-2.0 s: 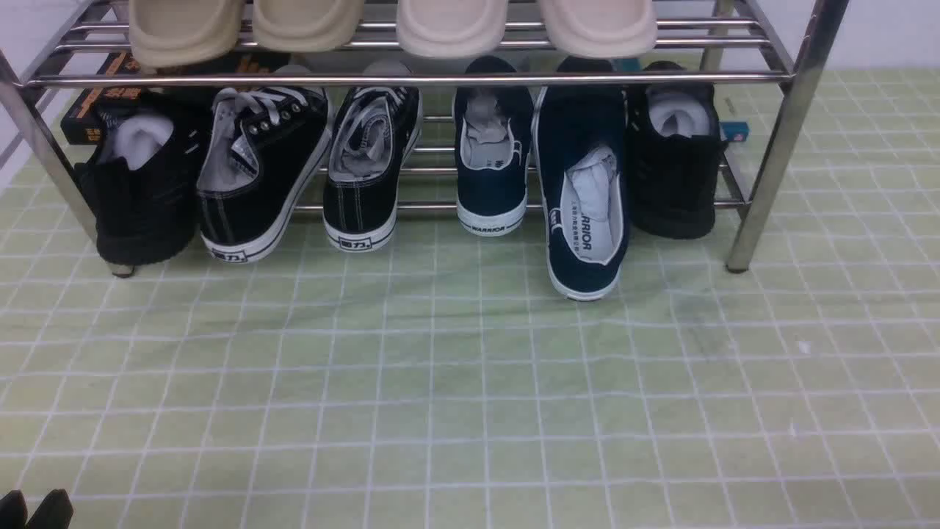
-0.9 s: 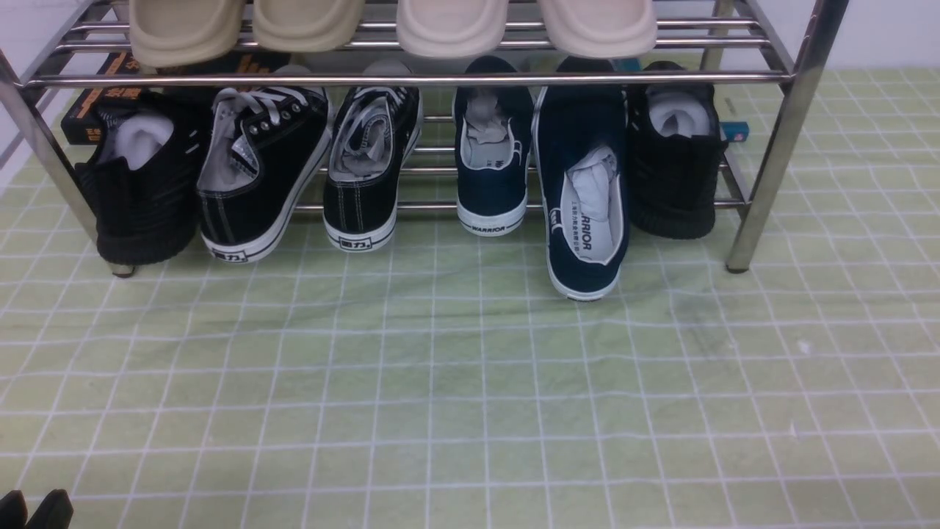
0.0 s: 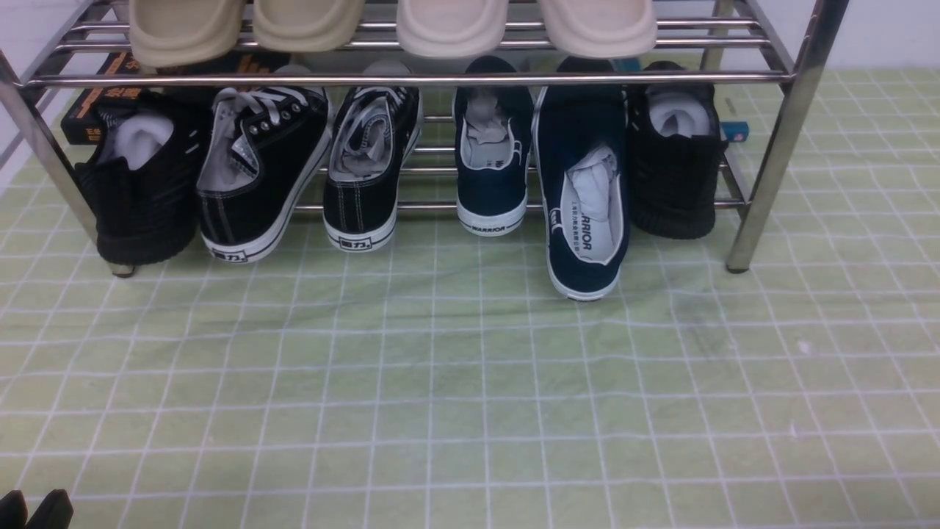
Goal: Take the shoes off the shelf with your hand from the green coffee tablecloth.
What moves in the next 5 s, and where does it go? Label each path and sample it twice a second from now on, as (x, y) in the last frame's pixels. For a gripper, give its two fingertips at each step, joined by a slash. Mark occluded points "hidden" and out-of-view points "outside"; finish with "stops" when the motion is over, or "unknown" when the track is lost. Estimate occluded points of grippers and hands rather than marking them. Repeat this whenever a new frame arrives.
navy slip-on shoe: (582, 182) (582, 182) (582, 182) (582, 182) (582, 182) (596, 192) (631, 215) (631, 339) (558, 401) (473, 385) (472, 397)
robot's right gripper: outside outside (776, 426)/(779, 425) (592, 236)/(627, 232) (543, 222)/(586, 218) (549, 237)/(575, 231) (619, 215)/(627, 213) (670, 334)/(678, 331) (506, 400)/(515, 396) (431, 416)/(439, 414) (427, 442)/(438, 439)

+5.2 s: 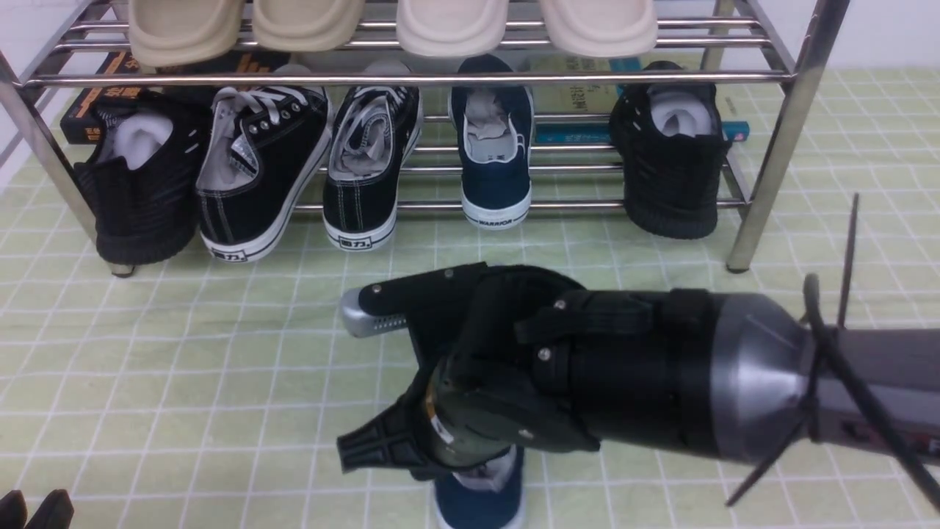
navy slip-on shoe: (493, 143) (493, 143) (493, 143) (493, 143) (493, 144) (493, 145) (508, 150) (549, 172) (592, 234) (603, 289) (597, 330)
robot's right gripper: (421, 447)/(446, 440) (449, 327)/(506, 286) (653, 137)/(653, 137) (534, 145)/(544, 142) (428, 157)/(475, 142) (451, 158)/(494, 146) (484, 164)/(493, 161) (520, 168)/(530, 165) (551, 228)/(562, 223) (571, 352)/(580, 346) (541, 397)/(551, 391)

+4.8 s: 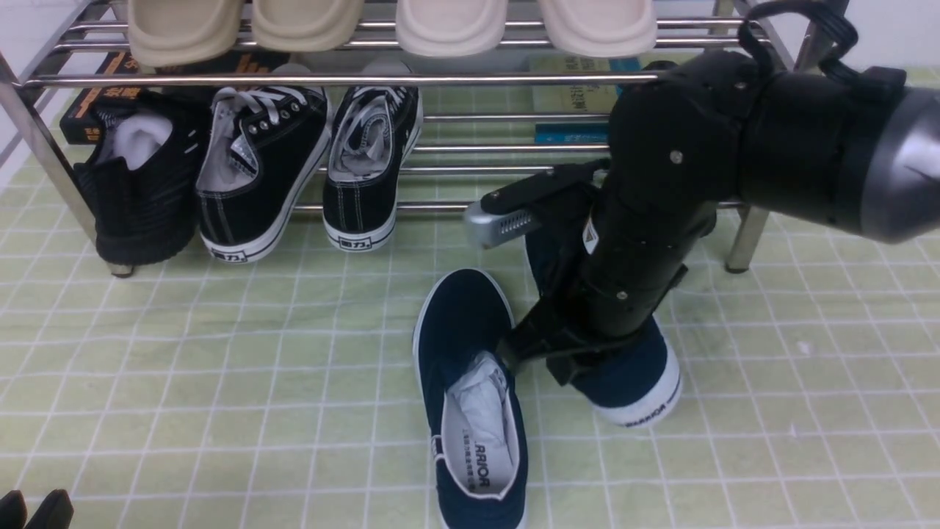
navy slip-on shoe: (601, 319) (591, 347) (582, 377) (576, 403) stops
robot's right gripper: (558, 377)/(568, 371) (544, 390)/(554, 386) (538, 406)/(550, 402) (501, 395)/(564, 374) (739, 171)/(740, 171) (860, 384)/(860, 384) (850, 511)/(851, 509) (868, 494)/(870, 492) outside outside outside

